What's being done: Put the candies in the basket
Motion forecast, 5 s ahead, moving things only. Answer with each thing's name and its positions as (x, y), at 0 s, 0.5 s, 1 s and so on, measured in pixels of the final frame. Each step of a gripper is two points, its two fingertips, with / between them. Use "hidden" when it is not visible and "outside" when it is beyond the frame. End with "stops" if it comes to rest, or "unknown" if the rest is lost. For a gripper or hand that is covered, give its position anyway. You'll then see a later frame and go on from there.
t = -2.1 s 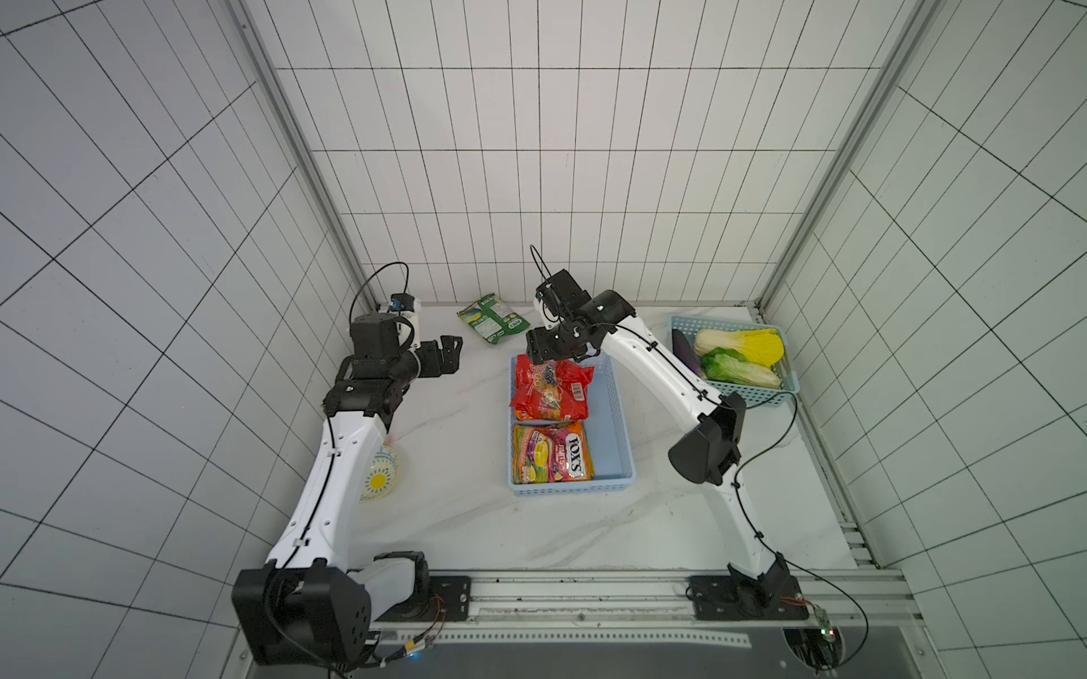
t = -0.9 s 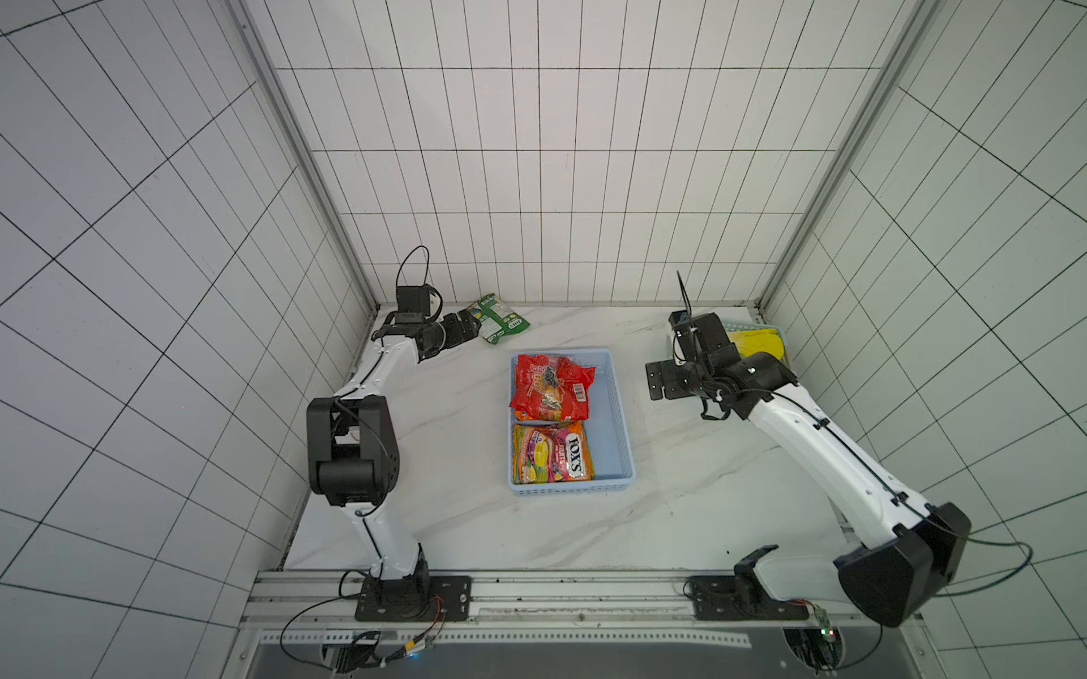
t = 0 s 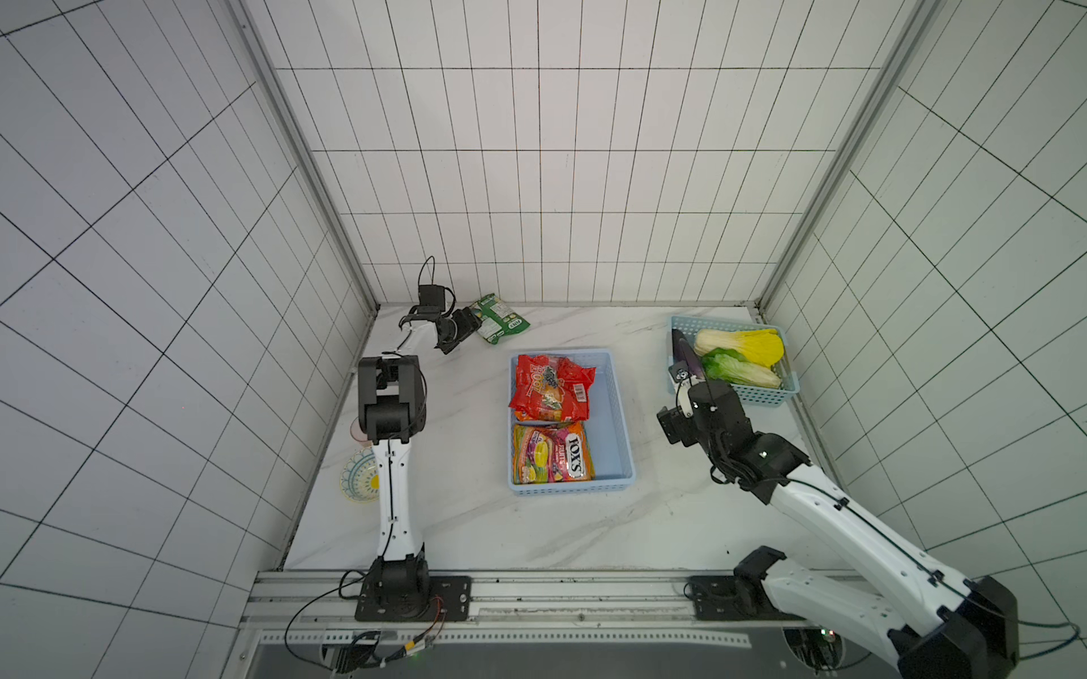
green candy bag: (493, 319) (493, 319) (499, 319) (489, 339) (474, 367) (457, 379) (453, 382) (453, 382) (458, 378) (460, 364) (485, 353)
robot's left gripper: (460, 339)/(482, 322) (471, 326)/(484, 314) (482, 320)/(482, 320) (476, 334)/(477, 334) (457, 330)/(458, 330) (438, 339)/(459, 334) (418, 387)/(452, 374) (425, 389)/(454, 379) (442, 379)/(443, 379) (449, 360)/(451, 360) (468, 327)/(469, 328)

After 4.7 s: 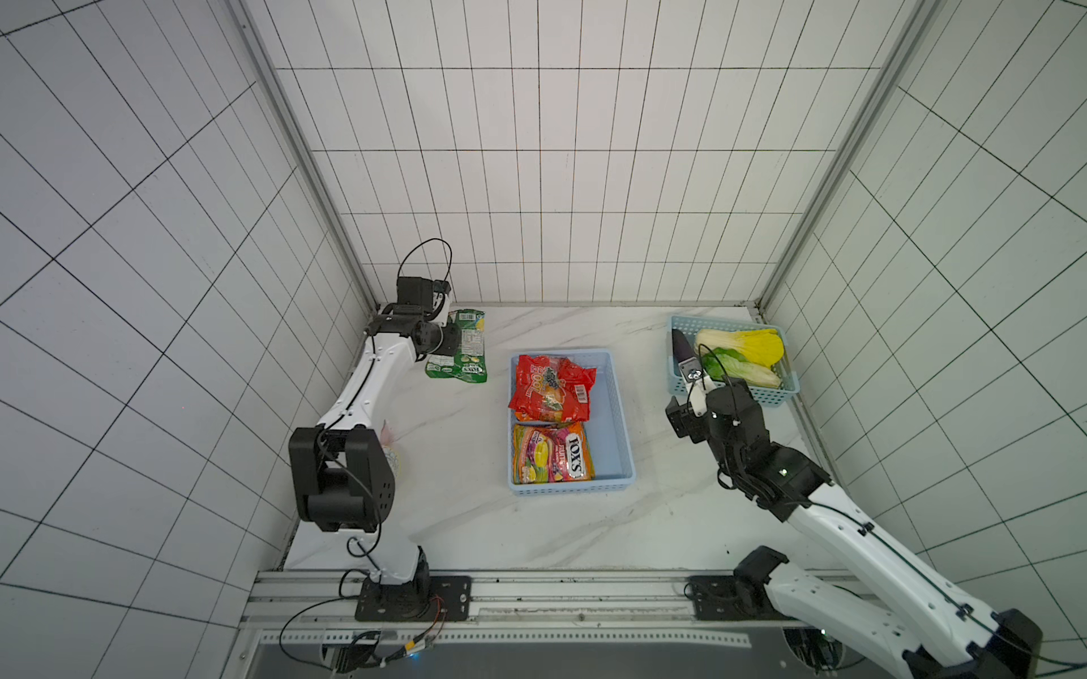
green candy bag: (457, 346) (504, 358) (538, 412) (552, 438) (555, 448) stops
robot's left gripper: (448, 340)/(450, 340) (494, 338)/(494, 340) (544, 389)/(544, 391) (557, 423)/(556, 425) (564, 434)/(563, 442) (558, 397)/(559, 437) (489, 332)/(519, 362) (420, 353)/(461, 357) (423, 383)/(463, 383) (417, 390)/(456, 385) (407, 388)/(447, 379)
robot's right gripper: (675, 399)/(722, 379) (674, 399)/(721, 380) (674, 399)/(721, 380) (676, 398)/(723, 379) (675, 398)/(723, 379) (676, 397)/(724, 378) (676, 398)/(723, 379) (697, 383)/(748, 378) (709, 385)/(756, 390) (711, 385)/(756, 392) (722, 389)/(765, 399)

